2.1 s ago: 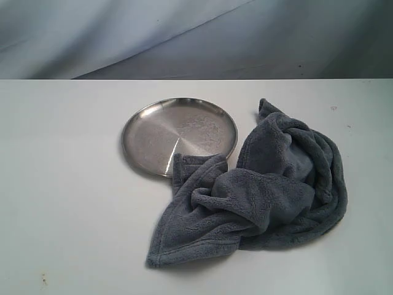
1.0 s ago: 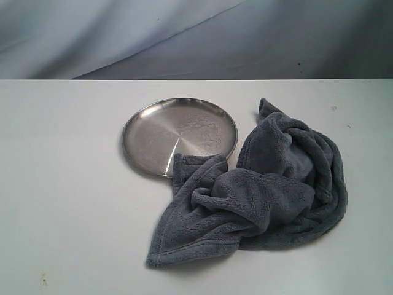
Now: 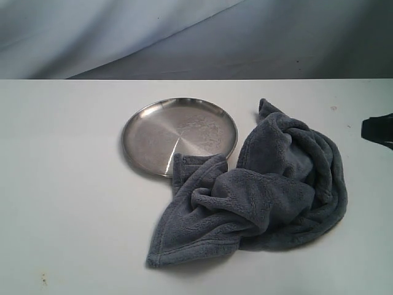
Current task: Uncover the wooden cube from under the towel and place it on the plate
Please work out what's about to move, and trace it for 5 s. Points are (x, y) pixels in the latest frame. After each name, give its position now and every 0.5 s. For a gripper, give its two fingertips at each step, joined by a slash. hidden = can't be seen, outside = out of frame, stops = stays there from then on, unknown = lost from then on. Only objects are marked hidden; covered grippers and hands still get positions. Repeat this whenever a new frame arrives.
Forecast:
robot's right gripper: (368, 129)/(368, 129) (315, 145)/(315, 145) (293, 153)/(293, 153) (297, 171)/(297, 171) (330, 175)/(330, 175) (337, 133)/(337, 133) (294, 107)/(294, 107) (244, 98)/(244, 98) (183, 119)/(183, 119) (181, 162)/(181, 162) (242, 208)/(242, 208)

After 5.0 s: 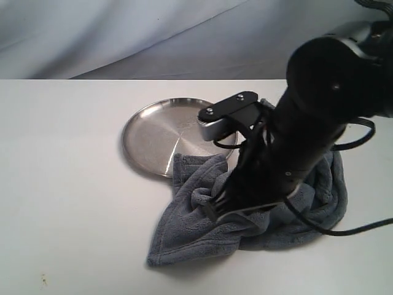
robot's right gripper: (242, 208)/(242, 208) (322, 206)/(322, 206) (364, 148)/(364, 148) (315, 102)/(315, 102) (227, 100)/(227, 100) (208, 172)/(208, 172) (269, 189)/(269, 189) (260, 179)/(260, 179) (274, 124)/(276, 124) (247, 120)/(289, 107) (256, 132)/(296, 126)

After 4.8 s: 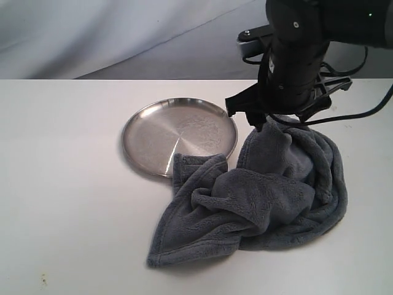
grey towel: (258, 195) (258, 195) (258, 197) (258, 197) (277, 191) (292, 191) (299, 198) (298, 210) (294, 222) (288, 225) (286, 226)
robot's right gripper: (256, 128)/(297, 119) (252, 148)/(289, 142) (269, 152)/(272, 151) (279, 131)/(281, 131) (305, 93)/(307, 92) (376, 79)/(378, 78) outside outside (390, 145)/(392, 144) (353, 220)/(355, 220) (349, 237)/(352, 236)

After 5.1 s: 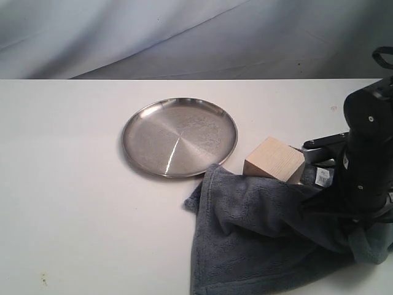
robot's right gripper: (345, 236)/(355, 234) (327, 202)/(372, 195) (312, 164)/(312, 164) (297, 187)/(297, 187) (272, 211)/(272, 211) (272, 192)/(272, 192) (262, 150)/(306, 130) (257, 170)/(295, 141) (257, 176)/(289, 144) (257, 185)/(286, 155) (256, 187)/(288, 159)

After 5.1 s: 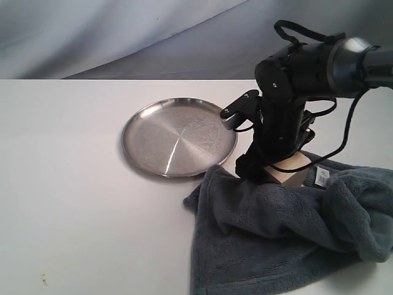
wooden cube: (278, 166) (281, 156) (285, 147) (281, 136) (244, 121) (211, 109) (195, 110) (196, 108) (195, 121) (189, 124) (187, 126)
robot's right gripper: (255, 185)/(287, 157) (255, 170)/(292, 143) (260, 149)/(306, 127) (258, 139)/(310, 125) (220, 113)/(271, 112) (186, 101)/(231, 107) (173, 102)/(215, 107) (174, 105)/(214, 105) (172, 118)/(212, 114) (164, 124)/(204, 119) (164, 124)/(204, 119)

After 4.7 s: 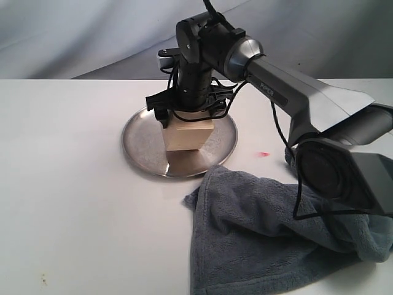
robot's right gripper: (165, 125)/(204, 119) (164, 123)/(203, 118) (161, 121)/(203, 116) (165, 104)/(201, 98) (149, 93)/(167, 89) (192, 107)/(192, 107) (221, 115)/(221, 115) (302, 120)/(302, 120) (387, 128)/(387, 128) outside outside

